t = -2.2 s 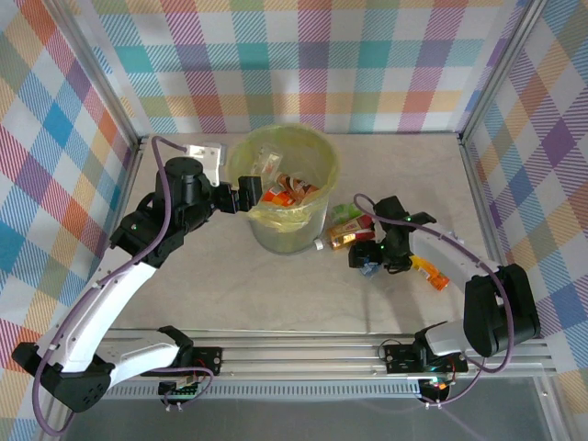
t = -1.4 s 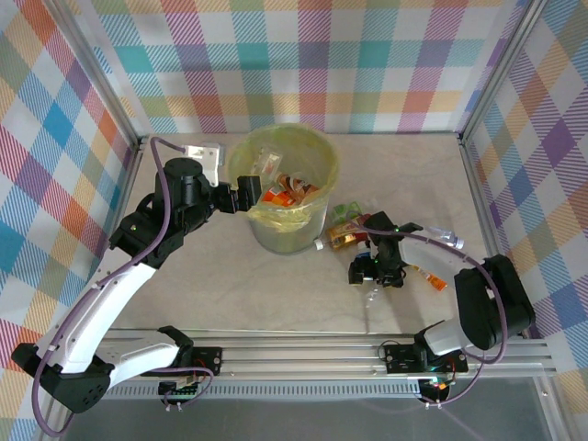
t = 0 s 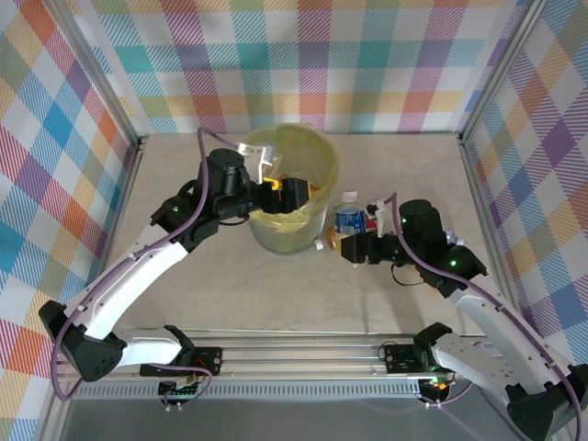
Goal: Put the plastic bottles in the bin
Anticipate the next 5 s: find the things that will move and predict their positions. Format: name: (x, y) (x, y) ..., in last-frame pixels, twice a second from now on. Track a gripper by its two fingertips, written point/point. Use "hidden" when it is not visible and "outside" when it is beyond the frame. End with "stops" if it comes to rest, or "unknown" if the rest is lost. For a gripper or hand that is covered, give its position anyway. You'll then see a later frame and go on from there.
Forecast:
blue-label water bottle: (350, 229) (345, 220) (336, 215) (323, 191) (309, 167) (294, 149) (280, 157) (282, 166) (284, 169) stops
robot's left gripper: (279, 184)/(308, 187) (319, 195)/(343, 206) (332, 205)/(350, 216) (334, 204)/(347, 212) (322, 188)/(338, 196) (286, 124)/(307, 134) (282, 138)/(301, 150) (290, 147)/(308, 160) (281, 143)/(309, 164) (257, 139)/(292, 159) (237, 175)/(274, 185)
robot's right gripper: (337, 244)/(349, 241) (328, 235)/(337, 229) (321, 232)/(330, 225) (320, 231)/(329, 223) (319, 234)/(338, 219) (343, 224)/(370, 217) (391, 215)/(429, 225) (416, 224)/(451, 242) (418, 223)/(448, 244) (416, 222)/(444, 243) (412, 230)/(440, 249)

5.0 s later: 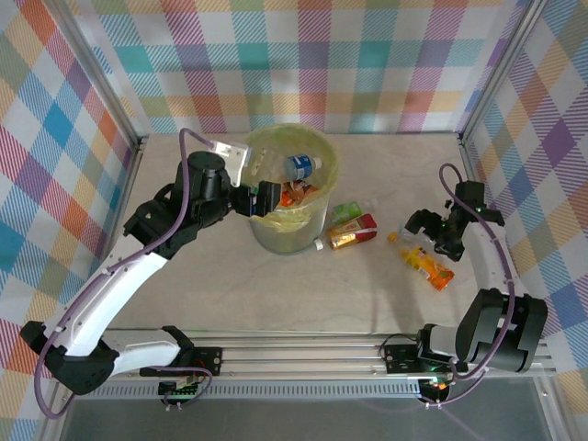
orange drink bottle: (423, 264) (422, 263) (415, 267) (410, 271) (403, 274) (398, 276) (391, 277) (390, 277) (378, 261) (355, 232) (330, 221)
robot's left gripper: (238, 173)/(275, 184) (234, 177)/(271, 182) (232, 176)/(269, 180) (232, 177)/(269, 180) (234, 177)/(270, 181) (237, 178)/(273, 182) (239, 178)/(275, 181) (240, 178)/(276, 181) (243, 179)/(278, 181) (270, 175)/(299, 178) (310, 169)/(331, 174)
robot's right gripper: (412, 229)/(440, 248) (408, 239)/(435, 257) (402, 242)/(427, 261) (397, 248)/(422, 268) (391, 256)/(415, 277) (385, 265)/(410, 283) (376, 275)/(400, 289) (376, 288)/(394, 297) (378, 272)/(392, 279) (348, 250)/(359, 249) (319, 240)/(329, 234)

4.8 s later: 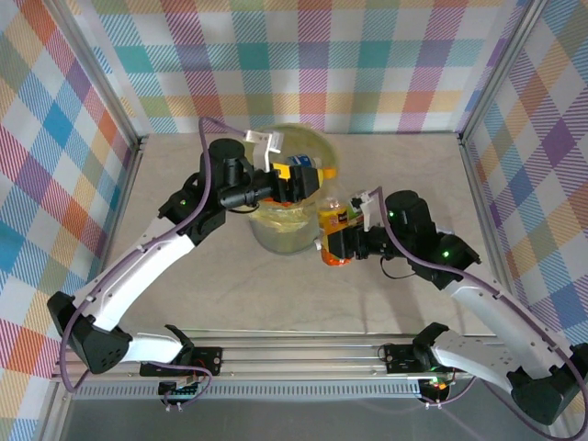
orange drink bottle: (333, 220) (323, 222) (321, 220) (307, 188) (275, 157) (264, 161) (270, 172) (285, 182) (297, 189) stops
robot's left gripper: (297, 171)/(322, 175) (325, 173)/(338, 176) (325, 171)/(332, 173) (309, 140)/(318, 143) (273, 92)/(285, 97) (276, 111)/(287, 118) (294, 136)/(301, 145) (307, 156)/(320, 177) (314, 159)/(327, 175) (309, 153)/(325, 166) (254, 149)/(291, 165)
robot's right gripper: (324, 239)/(335, 234) (315, 243)/(326, 237) (314, 242)/(326, 234) (314, 237)/(337, 223) (334, 229)/(362, 219) (337, 225)/(367, 217) (368, 221)/(404, 226) (395, 224)/(432, 237) (398, 224)/(435, 239) (406, 219)/(440, 238) (420, 213)/(446, 237)

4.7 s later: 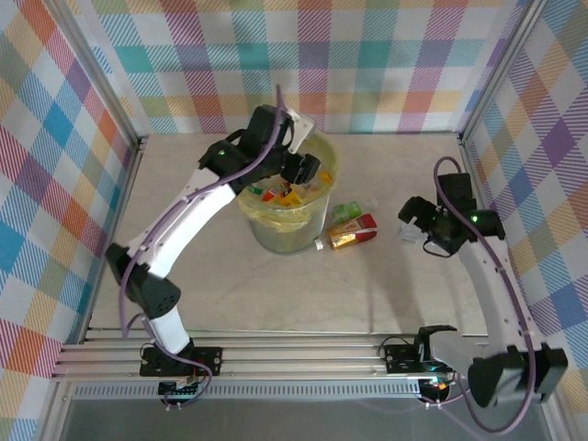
clear bottle with pale label: (430, 236) (430, 236) (430, 236) (430, 236) (429, 234) (429, 236) (422, 239) (415, 216) (385, 200) (337, 199) (321, 192)
robot's left gripper: (289, 148)/(313, 163) (242, 162)/(280, 176) (242, 168)/(279, 181) (251, 171)/(286, 186) (251, 171)/(286, 186) (246, 171)/(282, 183) (236, 171)/(274, 178) (233, 172)/(271, 174) (269, 175)/(301, 178) (305, 177)/(330, 181) (317, 182)/(334, 188)
robot's right gripper: (409, 214)/(440, 235) (421, 212)/(445, 237) (422, 217)/(443, 242) (420, 221)/(440, 245) (416, 223)/(436, 245) (407, 232)/(426, 250) (404, 243)/(416, 252) (401, 217)/(413, 225) (364, 213)/(375, 214) (318, 221)/(328, 215) (304, 217)/(314, 209)

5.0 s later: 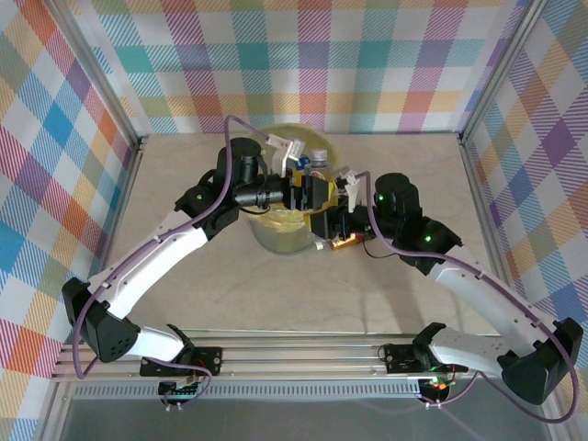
clear bottle with pale label: (321, 192) (296, 169) (271, 145) (271, 156) (282, 170) (287, 172) (286, 171) (286, 171) (287, 172) (292, 171) (295, 167)
robot's left gripper: (317, 182)/(334, 188) (313, 183)/(324, 187) (272, 136)/(287, 140) (276, 135)/(289, 142) (288, 156)/(305, 173) (292, 154)/(314, 175) (277, 150)/(301, 171) (281, 158)/(299, 175) (294, 161)/(306, 171) (297, 154)/(317, 175) (268, 135)/(300, 159)
robot's right gripper: (305, 217)/(314, 209) (299, 219)/(318, 203) (325, 212)/(350, 195) (331, 211)/(359, 198) (334, 209)/(364, 198) (340, 207)/(373, 200) (347, 204)/(382, 200) (350, 202)/(385, 200) (353, 201)/(388, 199) (352, 202)/(388, 201) (370, 200)/(404, 213)

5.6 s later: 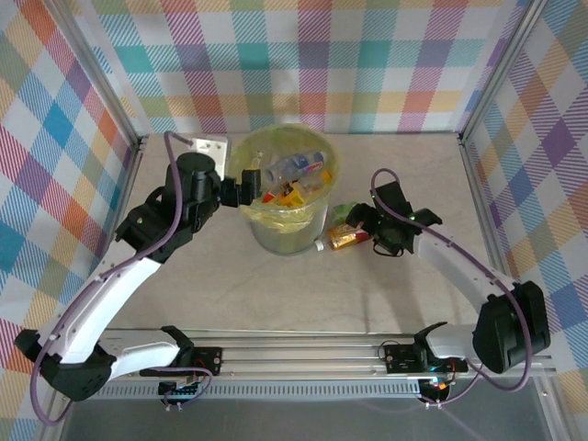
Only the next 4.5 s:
red and gold bottle: (349, 232) (349, 232) (352, 234) (359, 239) (363, 242) (367, 246) (367, 246) (368, 235) (360, 225) (348, 219)
robot's left gripper: (211, 164)/(252, 170) (197, 170)/(239, 171) (203, 171)/(244, 173) (204, 171)/(245, 173) (205, 171)/(246, 173) (207, 172)/(247, 173) (210, 173)/(250, 174) (220, 173)/(258, 173) (283, 171)/(310, 174) (327, 196)/(352, 208)
robot's right gripper: (354, 220)/(382, 238) (347, 223)/(372, 242) (344, 222)/(369, 241) (354, 228)/(379, 247) (358, 236)/(382, 254) (353, 241)/(379, 259) (356, 248)/(374, 258) (353, 230)/(371, 233) (342, 231)/(358, 223) (329, 226)/(345, 216)

